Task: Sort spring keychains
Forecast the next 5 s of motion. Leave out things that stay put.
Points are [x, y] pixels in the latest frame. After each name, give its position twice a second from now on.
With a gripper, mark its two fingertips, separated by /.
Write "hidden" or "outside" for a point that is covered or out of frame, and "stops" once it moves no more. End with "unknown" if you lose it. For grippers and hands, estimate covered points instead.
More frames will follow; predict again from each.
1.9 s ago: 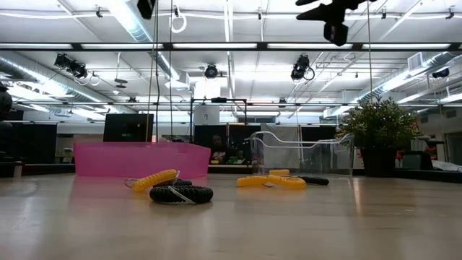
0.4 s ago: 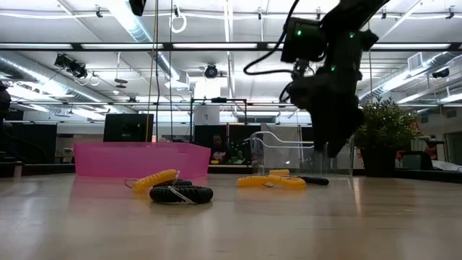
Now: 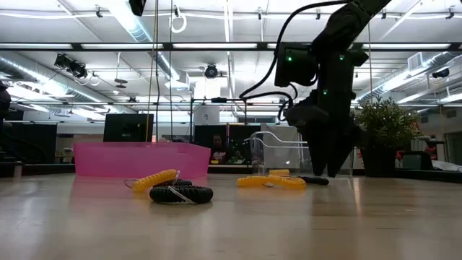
black spring keychain: [311, 181] [316, 181] [319, 181] [317, 173] [301, 128] [274, 54] [256, 6] hidden hidden hidden hidden
robot's right gripper: [317, 175]/[331, 176] [318, 182]/[329, 182] [324, 182]/[325, 182] [325, 176]/[325, 176] [313, 128]/[313, 128] [280, 50]/[280, 50] outside outside outside outside outside

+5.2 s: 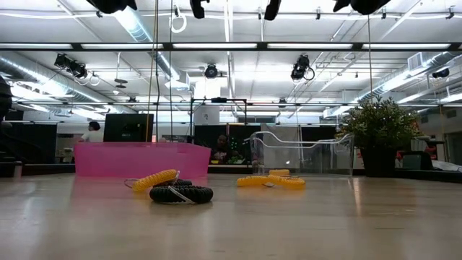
black spring keychain: hidden hidden hidden hidden hidden [171, 1] [157, 30] [151, 69] hidden hidden hidden
robot's left gripper: outside outside outside outside outside outside [154, 16]/[154, 16] [151, 56]/[151, 56] [146, 95]/[146, 95] [134, 129]/[134, 129] [127, 148]/[127, 148]
robot's right gripper: outside outside outside outside outside outside outside/[240, 0] outside/[241, 5] outside/[241, 8] stops

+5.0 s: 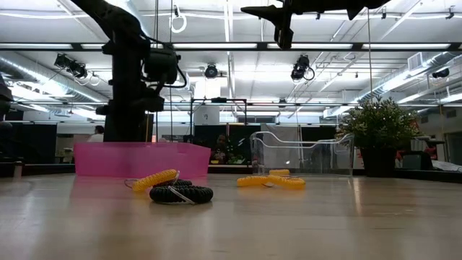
robot's left gripper: [128, 148]/[128, 148] [123, 151]/[123, 151] [130, 151]/[130, 151] [125, 156]/[125, 156] [132, 162]/[132, 162] [137, 164]/[137, 164] [138, 170]/[138, 170] [135, 169]/[140, 170] [139, 148]/[148, 148] [171, 79]/[176, 73] outside

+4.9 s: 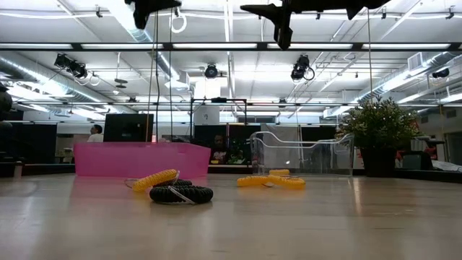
robot's left gripper: [181, 4]/outside outside outside outside outside stops
robot's right gripper: outside/[241, 7] outside outside outside outside [303, 55]/[294, 64] [304, 132]/[293, 132] [305, 162]/[293, 159] [294, 159]/[283, 155] [298, 177]/[287, 173] [296, 177]/[289, 174]

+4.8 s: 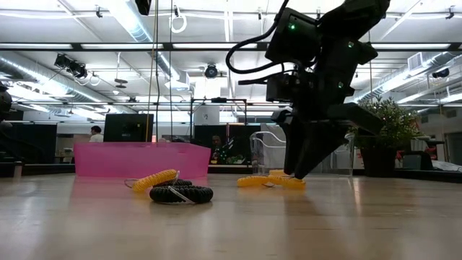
yellow spring keychain: [287, 182] [287, 182] [289, 183] [288, 170] [280, 119] [281, 1] hidden hidden hidden hidden [313, 15]
robot's right gripper: [297, 177]/[287, 173] [296, 177]/[291, 175] [297, 181]/[296, 181] [294, 157]/[294, 157] [287, 95]/[287, 95] outside outside outside outside outside outside

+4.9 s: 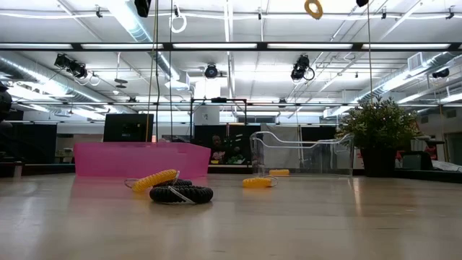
yellow spring keychain: [313, 8] [313, 42] [313, 77] [313, 109] [311, 132] [307, 150] [297, 158] [289, 165] [288, 168] [286, 171] [280, 173]
robot's right gripper: outside [303, 23]/[303, 23] [301, 65]/[301, 65] [308, 99]/[308, 99] [305, 124]/[305, 124] [304, 142]/[304, 142] [295, 146]/[295, 146] [274, 149]/[274, 149] [275, 150]/[275, 150] [289, 167]/[289, 167] [280, 166]/[280, 166]

